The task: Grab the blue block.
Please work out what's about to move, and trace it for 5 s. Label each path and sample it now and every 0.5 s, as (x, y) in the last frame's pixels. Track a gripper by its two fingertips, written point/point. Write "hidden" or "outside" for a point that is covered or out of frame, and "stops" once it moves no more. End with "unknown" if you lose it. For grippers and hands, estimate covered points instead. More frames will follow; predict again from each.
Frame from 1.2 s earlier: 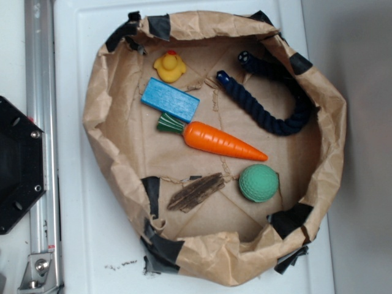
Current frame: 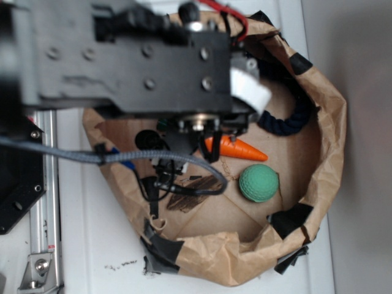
orange toy carrot: (211, 138) (211, 138) (211, 138) (211, 138) (212, 136) (214, 131) (215, 127) stops
green dimpled ball: (258, 183) (258, 183) (258, 183) (258, 183) (257, 184) (252, 185) (250, 186) (253, 185) stops
black robot gripper: (186, 73)/(182, 126) (168, 73)/(164, 123) (159, 76)/(155, 123) (156, 83)/(147, 126) (165, 81)/(150, 121) (181, 69)/(164, 108) (187, 60)/(167, 99) (176, 57)/(156, 96) (178, 58)/(160, 98) (190, 65)/(176, 107) (194, 69)/(181, 111)

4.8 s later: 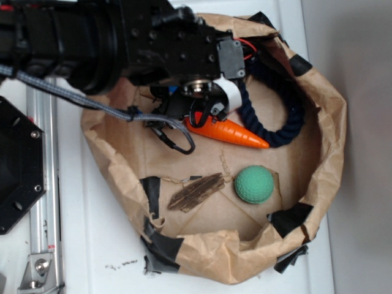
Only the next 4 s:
orange toy carrot: (215, 127) (217, 128) (213, 135) (202, 151) (195, 137) stops
green dimpled ball: (254, 184) (254, 184) (253, 186) (249, 190) (249, 185) (253, 185) stops
black robot gripper: (195, 69)/(182, 111) (192, 70)/(180, 112) (187, 80)/(174, 122) (174, 101)/(158, 143) (166, 81)/(149, 123) (171, 65)/(153, 105) (178, 59)/(157, 98) (172, 64)/(156, 105) (170, 64)/(156, 105)

